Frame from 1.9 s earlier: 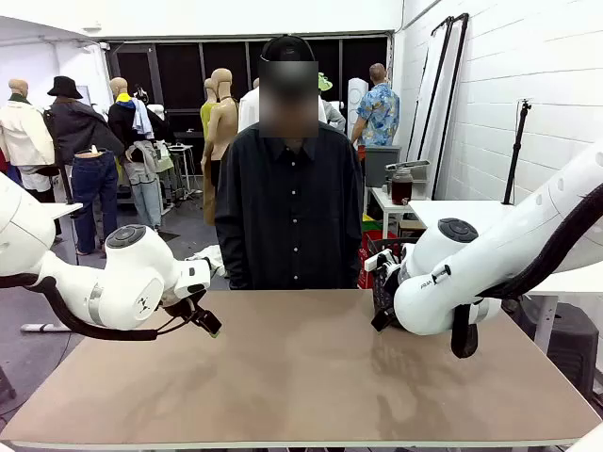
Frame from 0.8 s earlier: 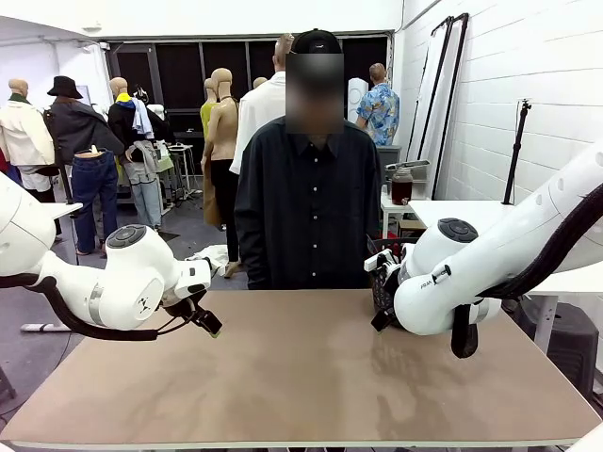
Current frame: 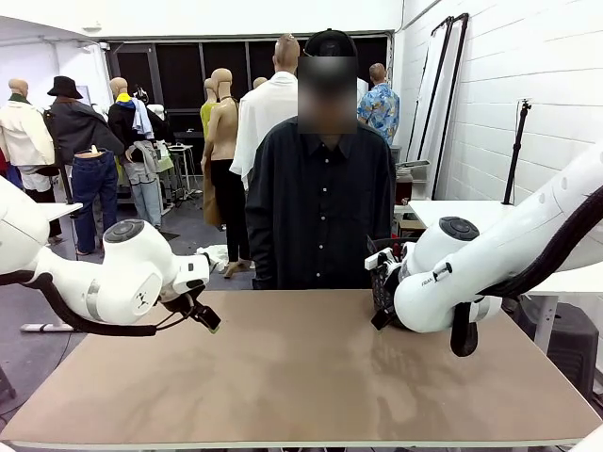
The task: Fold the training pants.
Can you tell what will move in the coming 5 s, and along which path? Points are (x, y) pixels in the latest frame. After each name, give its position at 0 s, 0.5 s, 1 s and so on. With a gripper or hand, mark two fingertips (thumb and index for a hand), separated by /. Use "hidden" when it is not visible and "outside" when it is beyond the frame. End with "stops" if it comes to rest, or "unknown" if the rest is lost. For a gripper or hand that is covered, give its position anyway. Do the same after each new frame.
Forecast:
gray training pants: hidden (414, 281) (414, 281) (414, 281) (414, 281) (414, 281) (414, 281) (414, 283) (414, 281) (412, 261) (370, 155)
hand on the left: outside outside outside (283, 293)/(277, 303) (285, 290)/(277, 299) (350, 209)/(350, 217) (410, 244)/(414, 256) (420, 267)/(422, 279) (426, 266)/(425, 277) (412, 232)/(408, 241) (339, 132)/(341, 140)
robot's left gripper: (215, 330)/(191, 315) (211, 308)/(185, 293) (208, 288)/(182, 273) (211, 273)/(183, 258) stops
robot's right gripper: (402, 312)/(377, 328) (406, 287)/(381, 302) (411, 260)/(385, 274) (413, 244)/(386, 258) stops

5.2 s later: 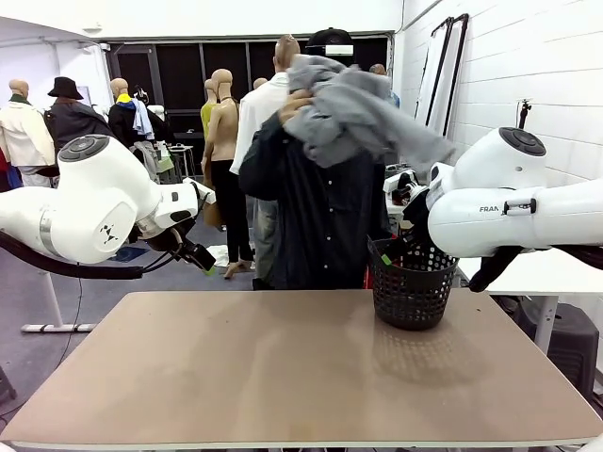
gray training pants: (353, 113) (294, 217) (289, 243) (298, 251) (297, 252) (300, 270) (307, 283) (305, 283) (303, 306) (281, 201) (280, 182)
hand on the left: (310, 92)/(315, 100) (272, 171)/(275, 180) (276, 187)/(282, 204) (291, 187)/(300, 215) (268, 193)/(268, 208) (269, 231)/(269, 243) (281, 248)/(274, 252) (279, 239)/(272, 244) (273, 254)/(268, 260) (232, 86)/(237, 107) (224, 48)/(224, 65)
hand on the right: outside (314, 168)/(310, 158) (319, 174)/(313, 173) (325, 181)/(318, 192) (329, 196)/(321, 209) (336, 233)/(338, 245) (340, 248)/(346, 258) (338, 236)/(342, 247) (334, 266)/(340, 277) (341, 83)/(338, 98) (350, 53)/(347, 69)

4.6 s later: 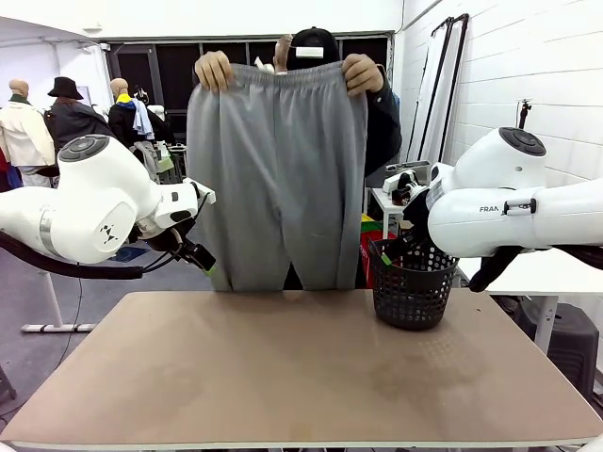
gray training pants: (277, 186) (281, 181) (284, 183) (291, 198) (299, 214) (298, 218) (301, 214) (304, 211) (298, 211) (289, 203) (277, 188)
hand on the left: (228, 68)/(232, 84) (223, 43)/(222, 61) (219, 40)/(213, 55) (251, 74)/(247, 85) (293, 108)/(291, 118) (282, 125)/(277, 132) (274, 120)/(275, 126) (267, 115)/(273, 121) (274, 110)/(276, 120) (286, 95)/(285, 107) (290, 64)/(293, 76)
hand on the right: (345, 64)/(343, 73) (351, 51)/(348, 68) (353, 47)/(347, 70) (332, 74)/(327, 94) (306, 105)/(302, 121) (309, 120)/(300, 133) (317, 119)/(309, 134) (325, 119)/(318, 135) (325, 125)/(317, 144) (319, 160)/(311, 180) (307, 241)/(299, 258)

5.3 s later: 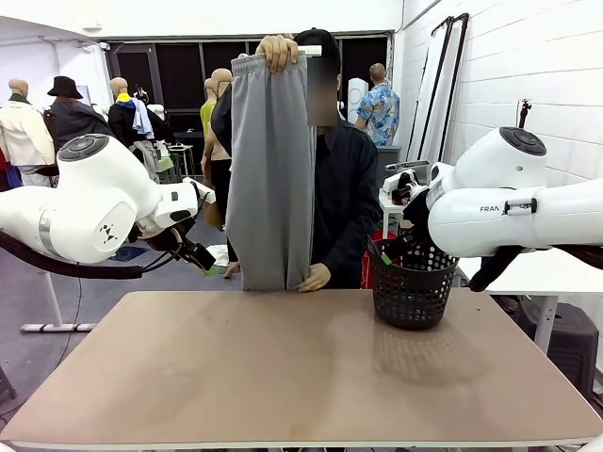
gray training pants: (271, 181) (276, 186) (289, 205) (298, 213) (306, 215) (298, 219) (295, 220) (293, 224) (289, 225) (285, 221) (290, 213)
hand on the left: (291, 49)/(295, 62) (282, 58)/(285, 71) (315, 98)/(303, 112) (278, 118)/(280, 125) (261, 119)/(269, 125) (296, 132)/(299, 141) (294, 134)/(296, 148) (297, 142)/(299, 156) (297, 146)/(299, 160) (301, 140)/(302, 157) (312, 128)/(308, 145)
hand on the right: (304, 272)/(296, 287) (328, 282)/(325, 293) (309, 106)/(301, 111) (313, 121)/(307, 129) (320, 122)/(317, 130) (312, 126)/(306, 135) (306, 134)/(297, 141) (312, 142)/(302, 154) (338, 216)/(339, 226) outside outside

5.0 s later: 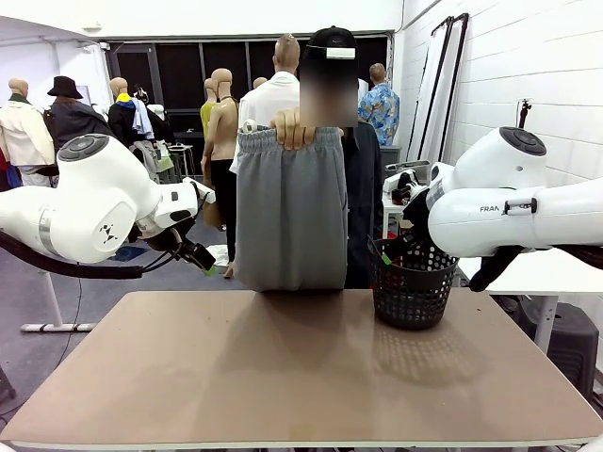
gray training pants: (290, 213) (291, 215) (291, 216) (292, 216) (294, 224) (295, 232) (295, 232) (296, 234) (297, 235) stops
hand on the left: (312, 128)/(308, 145) (312, 130)/(308, 147) (312, 133)/(309, 152) (315, 134)/(311, 153) (316, 143)/(312, 162) (317, 153)/(314, 171) (317, 153)/(314, 172) (319, 156)/(317, 175) (323, 158)/(320, 177) stops
robot's left gripper: (210, 271)/(182, 256) (210, 271)/(182, 256) (205, 271)/(182, 250) (199, 272)/(188, 246) (200, 271)/(189, 245) (194, 271)/(190, 242) (192, 265)/(196, 237) (208, 264)/(212, 237) (210, 264)/(213, 237) (227, 261)/(228, 235) (238, 255)/(239, 229)
robot's right gripper: (413, 245)/(386, 259) (413, 245)/(386, 259) (407, 240)/(385, 260) (396, 232)/(385, 257) (395, 231)/(386, 257) (385, 233)/(382, 262) (373, 230)/(373, 258) (361, 226)/(360, 251) (362, 227)/(361, 253) (355, 230)/(353, 252) (352, 225)/(350, 248)

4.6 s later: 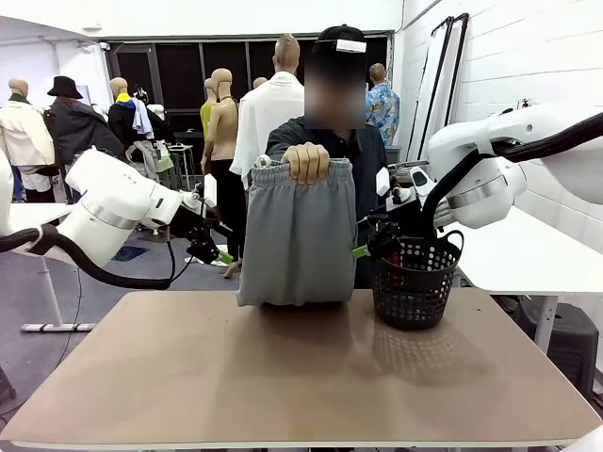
hand on the left: (325, 160)/(322, 179) (326, 161)/(323, 180) (328, 162)/(324, 181) (328, 162)/(325, 181) (329, 163)/(326, 181) (331, 163)/(326, 182) (338, 161)/(326, 181) (347, 157)/(325, 180) stops
robot's left gripper: (230, 260)/(231, 234) (239, 256)/(241, 231) (241, 260)/(247, 236) (254, 249)/(257, 226) (264, 239)/(265, 217) (272, 230)/(271, 209) (277, 223)/(275, 203) (280, 217)/(278, 199) (281, 215)/(280, 198) (285, 212)/(284, 202) (285, 211)/(285, 209)
robot's right gripper: (355, 230)/(353, 253) (351, 224)/(349, 248) (349, 225)/(349, 248) (346, 221)/(347, 243) (342, 213)/(343, 235) (337, 208)/(337, 229) (332, 202)/(331, 221) (330, 202)/(330, 219) (327, 193)/(327, 208) (321, 198)/(321, 204) (319, 204)/(319, 205)

